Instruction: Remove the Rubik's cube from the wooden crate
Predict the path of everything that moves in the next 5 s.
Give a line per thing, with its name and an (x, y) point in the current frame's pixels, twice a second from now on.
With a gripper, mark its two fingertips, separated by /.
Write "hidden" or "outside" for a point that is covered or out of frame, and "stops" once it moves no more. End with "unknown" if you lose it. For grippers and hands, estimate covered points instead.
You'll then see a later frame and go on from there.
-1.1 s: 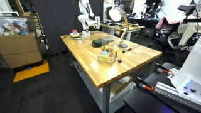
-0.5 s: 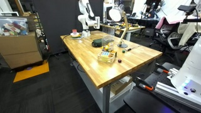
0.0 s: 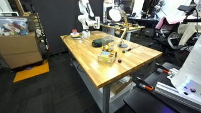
gripper: (149, 14)/(144, 18) (129, 22)/(127, 26) (125, 23)/(124, 28) (125, 24)/(123, 29) (118, 28)/(115, 32) (113, 33)/(110, 37) (113, 33)/(110, 36) (113, 37)/(110, 41) (110, 44)/(107, 47) (109, 45)/(106, 48) (110, 48)/(107, 52)

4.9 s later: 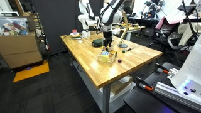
Rubik's cube: (105, 56) (105, 56) (105, 56) (105, 57) (105, 56) (105, 53) (112, 51) (120, 50) (126, 49) (127, 50) (128, 52)
gripper: (110, 47)/(107, 50) (108, 51)/(106, 54) (107, 52)/(104, 55) (107, 53)/(104, 56) (107, 53)/(105, 56) (105, 48)/(102, 50) (111, 41)/(108, 43) (121, 42)/(116, 44) (130, 46)/(123, 48) (130, 46)/(123, 48) (132, 50)/(125, 51)

